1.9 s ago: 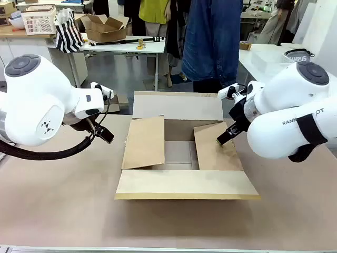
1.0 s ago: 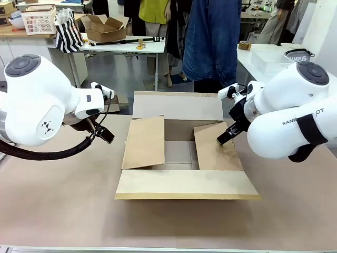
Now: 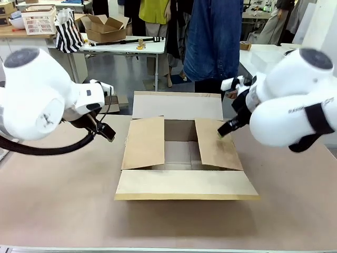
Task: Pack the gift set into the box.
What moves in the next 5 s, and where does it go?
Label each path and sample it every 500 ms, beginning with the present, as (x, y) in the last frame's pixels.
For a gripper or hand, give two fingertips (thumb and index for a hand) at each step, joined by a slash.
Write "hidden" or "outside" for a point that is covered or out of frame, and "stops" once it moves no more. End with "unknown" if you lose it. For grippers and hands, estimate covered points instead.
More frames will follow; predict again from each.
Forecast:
hand on the left: (236, 95)/(233, 99) outside outside outside outside (275, 54)/(275, 57) (276, 51)/(275, 55) (277, 48)/(275, 53) (276, 53)/(274, 59) (288, 64)/(285, 69) (291, 76)/(294, 77)
robot's left gripper: (111, 140)/(92, 129) (94, 116)/(67, 109) (105, 116)/(84, 113) (78, 74)/(87, 93) (81, 38)/(95, 74) (75, 40)/(94, 76) (130, 55)/(133, 88) (185, 96)/(161, 108) (193, 101)/(167, 108) (181, 130)/(152, 125) (170, 148)/(145, 140)
robot's right gripper: (239, 126)/(220, 135) (270, 92)/(242, 98) (269, 108)/(243, 107) (325, 91)/(322, 56) outside outside stops

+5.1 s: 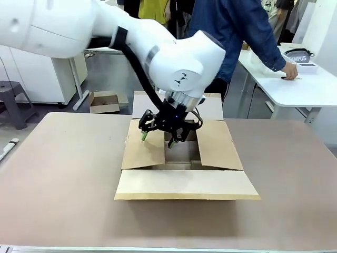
pen with black cap: (291, 78) (288, 68) (281, 63) (274, 62) (274, 62) (274, 62) (274, 62) hidden hidden hidden hidden
hand on the left: (291, 78)/(295, 79) (290, 67)/(292, 68) (287, 56)/(287, 59) (280, 52)/(279, 57) (271, 57)/(269, 62) (272, 54)/(269, 60) (275, 49)/(273, 55) outside outside outside (293, 40)/(296, 43)
robot's left gripper: (169, 147)/(145, 139) (157, 144)/(134, 132) (153, 128)/(129, 114) (145, 119)/(118, 108) (122, 119)/(91, 115) (105, 135)/(79, 140) (103, 139)/(79, 144) stops
robot's right gripper: outside outside outside outside outside outside outside (287, 91)/(274, 59) (221, 129)/(195, 122) (224, 137)/(197, 137) (212, 140)/(187, 150)

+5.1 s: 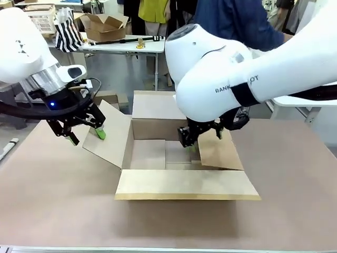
brown cardboard box: (179, 150) (182, 151) (184, 152) (184, 152) (184, 152) (185, 152) (185, 152) stops
grey CAMPUS pouch: hidden hidden hidden hidden hidden hidden hidden hidden (281, 46) (275, 52) (274, 56)
hand on the left: (293, 40)/(296, 43) (285, 50)/(288, 52) (276, 60)/(280, 61) (278, 51)/(281, 52) outside outside outside outside (284, 41)/(281, 45) (279, 47)/(276, 51) (276, 51)/(273, 55)
robot's right gripper: (216, 139)/(192, 150) (229, 140)/(205, 153) (229, 137)/(204, 151) (239, 118)/(214, 134) (251, 111)/(224, 126) (272, 117)/(242, 129) (279, 122)/(248, 132) (287, 126)/(254, 127) (295, 146)/(265, 138) stops

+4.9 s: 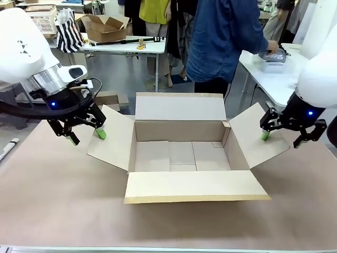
translucent white plastic basket: (273, 63) (273, 63) (273, 63) (273, 63) (273, 63) (273, 63) (273, 63) (273, 63) (273, 63) (273, 59) (273, 53)
grey CAMPUS pouch: (274, 55) (273, 58) (273, 59) (273, 59) (273, 59) (273, 59) (273, 59) (273, 59) (273, 59) (273, 55) (273, 48)
white digital clock: (273, 67) (273, 67) (273, 67) (273, 67) (273, 67) (273, 67) (273, 67) (273, 67) (273, 67) (272, 64) (270, 57)
hand on the left: (277, 50)/(274, 54) (274, 55)/(271, 59) (271, 53)/(268, 58) (241, 88)/(237, 94) (236, 95)/(233, 101) (239, 102)/(236, 107) (245, 99)/(242, 104) (253, 83)/(250, 88) (273, 67)/(271, 72) (284, 57)/(282, 62) (283, 50)/(281, 56)

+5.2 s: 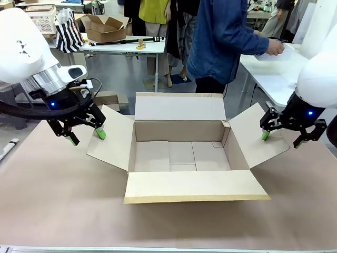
translucent white plastic basket: (273, 51) (265, 55) (251, 59) (233, 62) (216, 70) (200, 99) (191, 126) (188, 147) (187, 150) stops
grey CAMPUS pouch: (273, 46) (267, 49) (252, 53) (234, 55) (216, 62) (200, 90) (192, 119) (189, 143) (188, 149) stops
white digital clock: (269, 55) (257, 59) (238, 63) (214, 62) (192, 67) (173, 94) (164, 122) (162, 146) (162, 151) stops
hand on the left: (283, 47)/(281, 53) (265, 50)/(263, 56) (234, 52)/(233, 58) (205, 49)/(203, 56) (177, 52)/(174, 60) (155, 80)/(150, 89) (146, 109)/(139, 120) (146, 133)/(138, 146) (150, 127)/(143, 139) (158, 100)/(154, 107) outside
hand on the right: (262, 37)/(267, 39) (265, 40)/(272, 42) (264, 45)/(272, 49) (258, 50)/(264, 55) (250, 59)/(256, 65) (238, 86)/(246, 94) (230, 113)/(238, 121) (224, 135)/(233, 144) (223, 130)/(230, 141) (225, 104)/(226, 114) (224, 112)/(226, 118)

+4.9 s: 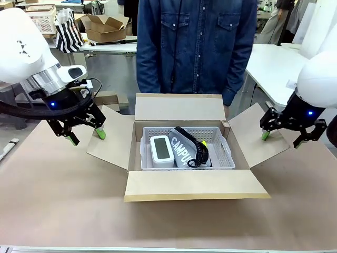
brown cardboard box: (187, 151) (187, 151) (187, 151) (187, 151) (187, 151) (187, 151) (187, 151) (187, 151) (187, 151) (187, 155) (187, 158)
hand on the left: outside outside outside outside outside outside (151, 96)/(147, 103) (139, 100)/(137, 117) (145, 116)/(146, 133) (141, 129)/(143, 142) (138, 141)/(140, 151)
hand on the right: (224, 112)/(226, 118) outside (224, 111)/(226, 117) (226, 114)/(230, 118) outside (226, 113)/(229, 117) (225, 104)/(227, 110) (225, 112)/(230, 119) (214, 123)/(218, 128) (208, 122)/(215, 129) (203, 121)/(212, 130)
robot's left gripper: (103, 138)/(78, 144) (103, 138)/(78, 144) (103, 138)/(78, 144) (103, 138)/(78, 144) (89, 74)/(71, 89) (54, 59)/(61, 87) (61, 47)/(63, 76) stops
robot's right gripper: (294, 147)/(264, 138) (294, 147)/(264, 138) (294, 147)/(264, 138) (294, 147)/(264, 138) (326, 87)/(292, 66) outside outside/(335, 55) stops

